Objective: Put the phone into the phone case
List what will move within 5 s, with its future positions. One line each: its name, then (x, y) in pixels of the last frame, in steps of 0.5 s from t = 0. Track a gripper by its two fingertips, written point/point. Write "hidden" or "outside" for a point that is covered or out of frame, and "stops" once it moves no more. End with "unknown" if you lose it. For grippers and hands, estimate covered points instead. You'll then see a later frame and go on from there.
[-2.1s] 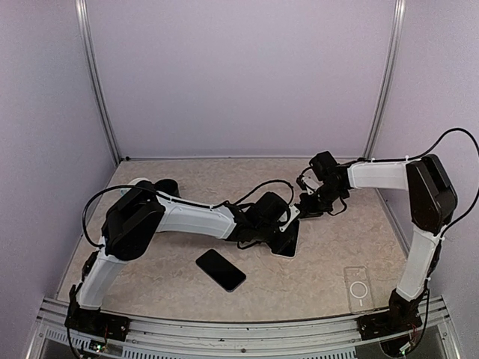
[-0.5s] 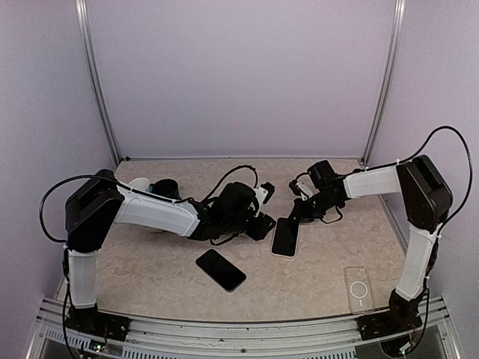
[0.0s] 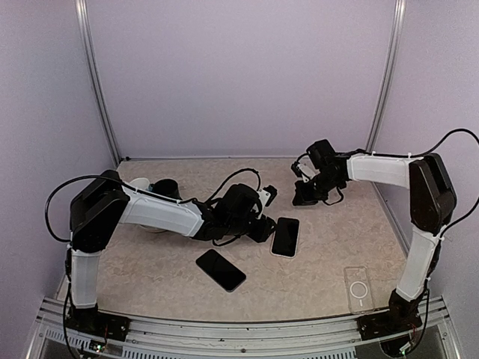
phone in pale pink case: (285, 238) (285, 238) (285, 238) (285, 238) (285, 238) (285, 238) (283, 237) (279, 235) (273, 232) stops
robot's left gripper: (264, 221)/(276, 228) (264, 222)/(276, 229) (263, 219)/(275, 224) (251, 221)/(263, 223) (253, 224)/(265, 225) (259, 228)/(272, 230) (269, 231)/(281, 232) (266, 231)/(273, 230) (260, 230)/(270, 228) (257, 228)/(268, 225) (255, 227)/(266, 224)
robot's right gripper: (294, 204)/(294, 204) (292, 227)/(292, 227) (294, 207)/(296, 206) (283, 201)/(283, 201) (279, 220)/(280, 220) (288, 223)/(308, 224) (288, 222)/(300, 229) (278, 218)/(288, 225) (275, 213)/(282, 218) (270, 210)/(277, 215) (264, 217)/(269, 220)

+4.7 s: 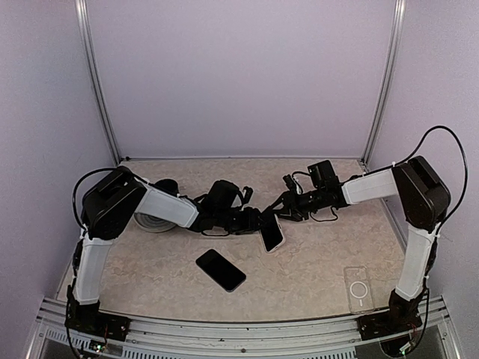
phone in pale pink case: (270, 230) (270, 230) (272, 200) (291, 153) (297, 158) (300, 170) (299, 176) (307, 215) (307, 226) stops
robot's left gripper: (257, 228)/(268, 225) (253, 227)/(263, 225) (237, 211)/(249, 212) (277, 164)/(283, 184) (301, 171)/(301, 172) (302, 188)/(302, 190) (298, 182)/(303, 194) (241, 169)/(264, 179) (238, 179)/(261, 187) (236, 179)/(260, 186) (232, 179)/(257, 186)
robot's right gripper: (268, 211)/(275, 216) (267, 220)/(269, 221) (271, 189)/(272, 189) (300, 136)/(299, 134) (301, 145)/(300, 142) (301, 143)/(297, 128) (293, 150)/(293, 148) (301, 195)/(301, 196) (302, 207)/(303, 208) (305, 204)/(310, 206) (317, 207)/(329, 207)

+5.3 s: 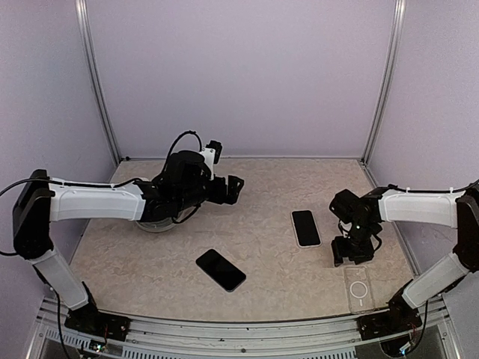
black phone: (221, 270) (221, 270) (221, 270) (221, 270) (221, 270) (220, 271) (219, 274) (218, 274) (218, 274) (221, 271) (235, 258)
clear phone case with white ring: (358, 289) (358, 289) (295, 263) (269, 244) (262, 239) stops
robot's left gripper: (214, 177)/(242, 182) (186, 166)/(218, 168) (179, 175)/(211, 176) (169, 177)/(201, 176) (155, 176)/(187, 171) (154, 178)/(186, 173) (154, 178)/(185, 173) (153, 178)/(184, 173) stops
robot's right gripper: (335, 264)/(354, 262) (344, 283)/(344, 283) (281, 256)/(281, 256) (241, 235)/(257, 230) (206, 272)/(229, 254) (212, 276)/(228, 262) (210, 277)/(233, 258) (209, 290)/(232, 269) (216, 284)/(230, 270) (217, 281)/(232, 266) (230, 267)/(246, 254)

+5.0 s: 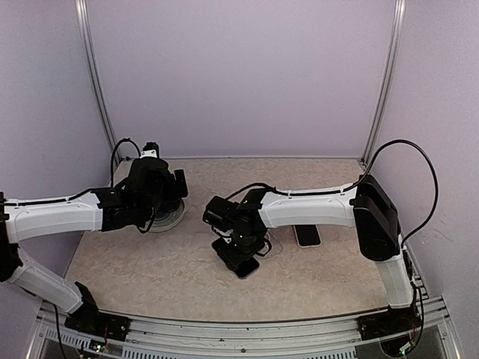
black phone: (236, 257) (255, 219) (261, 230) (261, 233) (259, 238) (257, 237) (257, 239) (258, 243) stops
robot's left gripper: (150, 180)/(182, 175) (152, 182)/(183, 178) (154, 184)/(185, 181) (154, 184)/(186, 180) (166, 188)/(197, 186) (180, 202)/(207, 201) (180, 202)/(208, 201) (180, 202)/(208, 201) (180, 202)/(208, 201) (194, 215)/(212, 217) (225, 250)/(233, 253)
robot's right gripper: (230, 265)/(247, 252) (247, 226)/(266, 218) (253, 238)/(272, 231) (253, 241)/(272, 233) (252, 246)/(270, 237) (251, 244)/(268, 233) (253, 248)/(269, 237) (253, 252)/(269, 240) (252, 253)/(270, 239) (249, 235)/(267, 226) (254, 235)/(267, 233)

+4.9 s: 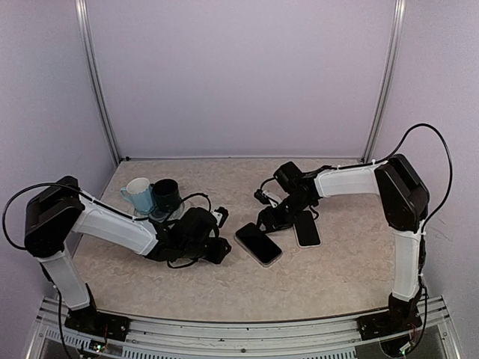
black phone: (258, 244) (257, 244) (258, 239) (257, 239) (260, 187) (265, 161) (268, 159) (268, 160) (270, 164) (276, 175) (277, 178)
clear phone case with white ring: (258, 246) (257, 245) (259, 240) (258, 240) (260, 187) (265, 161) (268, 158) (268, 159) (270, 164) (276, 174) (277, 178)
robot's left gripper: (222, 246)/(230, 249) (237, 245)/(240, 245) (239, 241)/(241, 241) (232, 239)/(235, 240) (225, 209)/(239, 218) (264, 165)/(273, 182) (276, 181)/(276, 183) (279, 179)/(280, 181) (277, 184)/(278, 187) (280, 196)/(281, 199) (281, 199)/(281, 203)
robot's right gripper: (256, 233)/(268, 231) (251, 235)/(262, 236) (241, 232)/(249, 236) (246, 234)/(247, 235) (248, 177)/(249, 177) (254, 150)/(254, 149) (257, 149)/(256, 148) (257, 147)/(257, 146) (261, 161)/(258, 149) (279, 172)/(272, 157) (277, 163)/(276, 161)

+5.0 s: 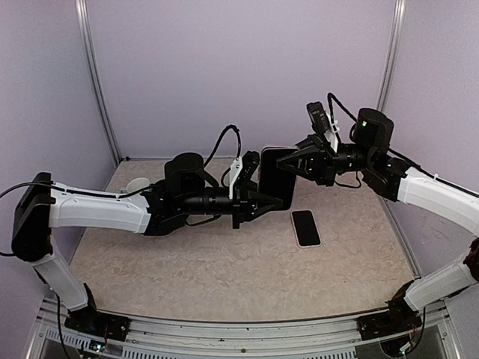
black phone: (277, 179) (281, 188) (283, 191) (284, 190) (285, 188) (286, 185) (286, 183) (283, 185) (281, 195) (276, 215) (272, 230)
clear phone case with white ring: (277, 178) (281, 187) (283, 190) (284, 190) (285, 188) (286, 185) (286, 183) (283, 185) (281, 195) (276, 216) (272, 231)
robot's left gripper: (280, 199)/(281, 202) (272, 173)/(278, 194) (269, 151)/(275, 168) (274, 164)/(274, 165) (269, 173)/(274, 192) (272, 184)/(274, 192) (283, 199)/(284, 202) (281, 202)/(282, 205) (234, 170)/(256, 182) (216, 171)/(241, 175) (215, 171)/(240, 176)
robot's right gripper: (277, 163)/(276, 161) (280, 171)/(279, 169) (281, 176)/(280, 173) (282, 173)/(281, 170) (284, 172)/(283, 169) (285, 169)/(284, 166) (285, 166)/(283, 163) (283, 182)/(281, 177) (276, 196)/(277, 196) (272, 223)/(273, 224) (273, 224)/(281, 228)

